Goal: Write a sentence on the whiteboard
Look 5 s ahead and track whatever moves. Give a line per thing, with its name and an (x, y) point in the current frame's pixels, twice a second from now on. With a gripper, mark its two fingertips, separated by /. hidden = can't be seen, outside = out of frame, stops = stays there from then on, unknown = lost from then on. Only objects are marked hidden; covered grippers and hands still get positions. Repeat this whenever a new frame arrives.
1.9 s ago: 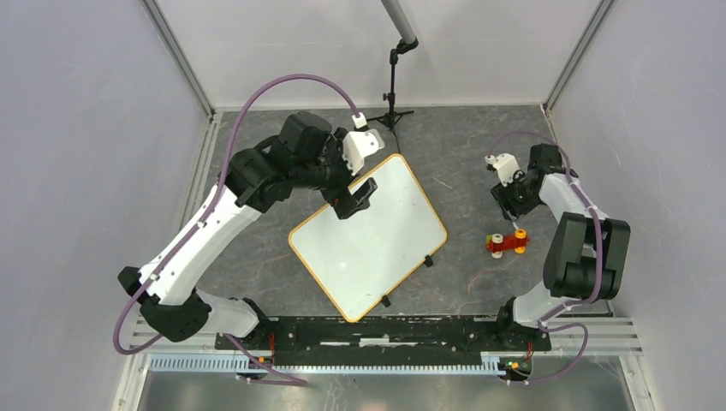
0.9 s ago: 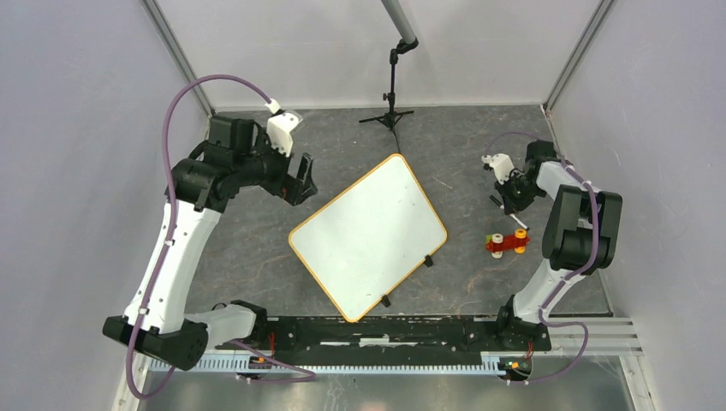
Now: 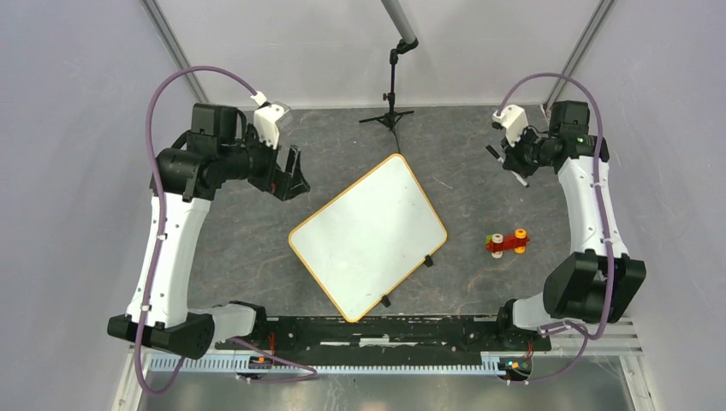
white marker pen: (510, 170) (449, 170) (414, 215) (402, 226) (397, 248) (397, 259) (394, 237) (386, 199) (389, 192) (392, 187) (396, 188)
black marker cap: (492, 151) (427, 158) (390, 207) (378, 217) (374, 238) (377, 250) hidden (360, 198) (363, 191) (366, 187) (370, 188)
robot's left gripper: (283, 170)/(309, 186) (323, 151)/(338, 162) (363, 190)/(373, 205) (356, 201)/(359, 230) (367, 225)/(357, 256) (382, 243)/(373, 260) (379, 239)/(378, 242) (359, 193)/(360, 195) (367, 194)/(367, 195) (370, 190)/(371, 191) (375, 191)/(375, 192)
robot's right gripper: (505, 164)/(505, 164) (441, 166)/(441, 166) (406, 211)/(406, 211) (393, 223)/(393, 223) (389, 245)/(389, 245) (386, 255)/(386, 255) (393, 253)/(387, 230) (410, 204)/(409, 175) (398, 202)/(393, 185) (394, 196)/(392, 187) (392, 196)/(390, 189)

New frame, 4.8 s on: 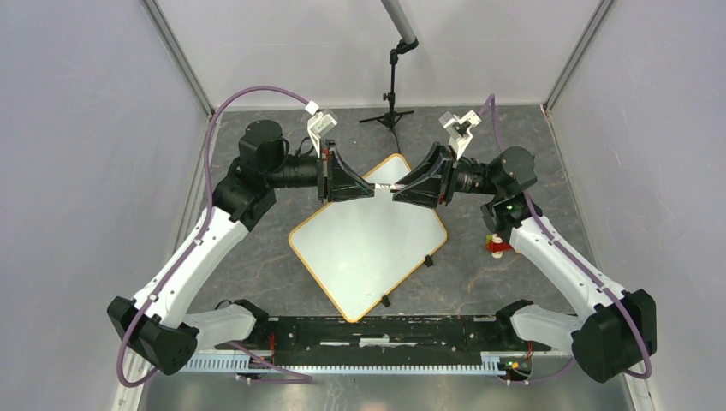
white marker pen: (395, 186) (398, 189) (399, 191) (415, 234) (464, 293) (480, 303) (481, 302) (481, 302) (481, 302) (470, 291) (454, 270)
black marker cap: (369, 186) (372, 189) (373, 191) (365, 188) (356, 188) (303, 181) (278, 185) (276, 198) (272, 210) (264, 222) (260, 227)
robot's left gripper: (373, 188)/(373, 189) (377, 192)/(377, 193) (379, 194)/(379, 195) (367, 192)/(367, 193) (363, 191)/(363, 191) (295, 173)/(296, 173) (278, 188)/(279, 188) (277, 198)/(279, 198) (275, 210)/(276, 210) (264, 223)/(269, 224) (257, 221)/(275, 225)
robot's right gripper: (392, 195)/(391, 189) (391, 196)/(390, 190) (390, 194)/(390, 192) (396, 194)/(396, 188) (400, 192)/(401, 188) (457, 234)/(460, 214) (485, 295)/(482, 274) (482, 304)/(477, 281) (483, 297)/(482, 290) (479, 288)/(479, 288) (461, 263)/(461, 263)

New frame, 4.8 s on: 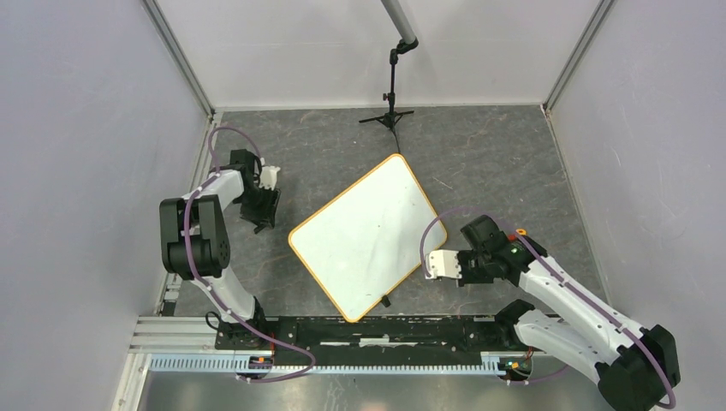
white marker pen: (459, 279) (441, 265) (419, 257) (406, 250) (409, 245) (412, 240) (400, 226) (391, 214) (393, 212) stops
robot's left gripper: (260, 223)/(273, 226) (251, 178)/(273, 182) (320, 176)/(325, 220) (386, 248)/(368, 271) (404, 247)/(387, 263) (395, 256)/(394, 258) (378, 222)/(379, 224) (383, 220)/(383, 222) (387, 220)/(388, 221) stops
robot's right gripper: (468, 273)/(468, 273) (445, 239)/(445, 239) (411, 244)/(411, 244) (402, 259)/(402, 259) (401, 267)/(401, 267) (407, 279)/(401, 261) (404, 222)/(404, 192) (390, 219)/(388, 200) (387, 217)/(386, 207) (387, 214)/(386, 212) (386, 218)/(386, 216)

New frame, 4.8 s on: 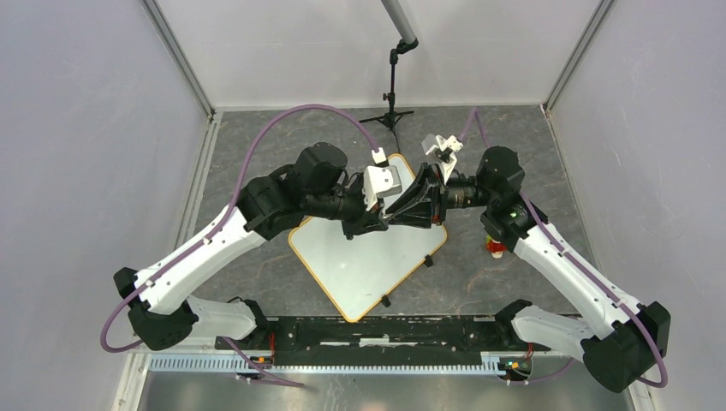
white marker pen: (395, 213) (400, 218) (408, 193) (436, 181) (413, 191) (406, 207) (402, 214) (400, 221) (401, 228) (397, 234) (376, 223)
yellow-framed whiteboard: (368, 237) (368, 237) (368, 237) (368, 237) (368, 237) (368, 237) (368, 237) (368, 237) (375, 238) (384, 237) (385, 237)
robot's left gripper: (387, 223)/(388, 225) (376, 200)/(387, 231) (299, 173)/(324, 190) (280, 187)/(308, 194) (285, 192)/(311, 199) (303, 185)/(324, 190) (326, 181)/(340, 185) (355, 187)/(360, 189) (377, 193)/(378, 194) (384, 188)/(393, 197) (295, 179)/(313, 186)
robot's right gripper: (387, 220)/(386, 214) (389, 217)/(389, 216) (413, 190)/(414, 189) (434, 178)/(434, 178) (414, 188)/(415, 187) (409, 205)/(409, 205) (404, 212)/(404, 211) (405, 218)/(405, 217) (403, 225)/(403, 224) (399, 232)/(399, 231) (381, 222)/(381, 222)

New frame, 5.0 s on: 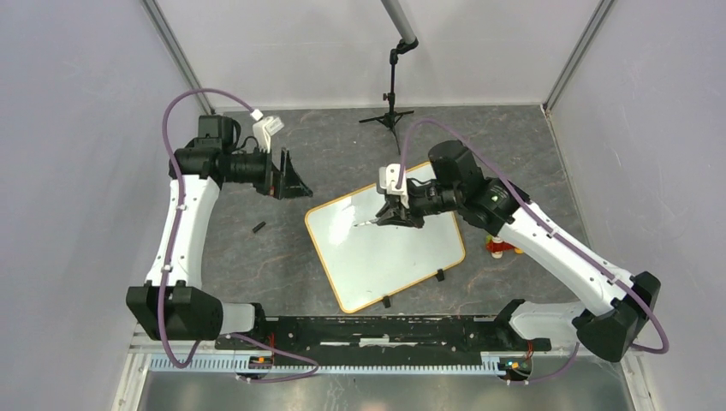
white marker pen: (374, 221) (353, 223) (351, 227) (343, 227) (335, 225) (335, 223) (336, 223) (337, 224) (338, 226) (336, 223) (343, 224)
robot's left gripper: (294, 186)/(311, 192) (304, 195)/(315, 196) (318, 199)/(325, 200) (327, 205)/(331, 206) stops
robot's right gripper: (377, 219)/(377, 218) (355, 220)/(355, 219) (357, 229)/(357, 229) (342, 224)/(342, 224) (332, 224)/(332, 223) (333, 221)/(333, 220) (336, 222)/(336, 221) (343, 238)/(343, 237) (336, 229)/(336, 228) (332, 221)/(332, 220) (340, 219)/(341, 218)

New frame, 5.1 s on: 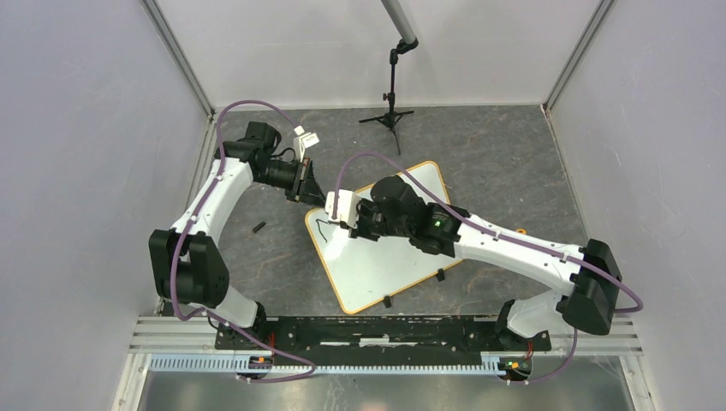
white marker pen: (346, 225) (348, 234) (344, 243) (352, 229) (352, 227) (355, 233) (356, 232) (357, 229) (357, 226) stops
robot's right gripper: (345, 221)/(345, 220) (346, 232)/(346, 232) (343, 242)/(343, 242) (349, 227)/(349, 226) (350, 223)/(350, 222) (355, 229)/(355, 229) (355, 233)/(355, 232) (356, 224)/(356, 223) (357, 224)/(358, 224) (359, 224)/(359, 223) (364, 220)/(364, 219)

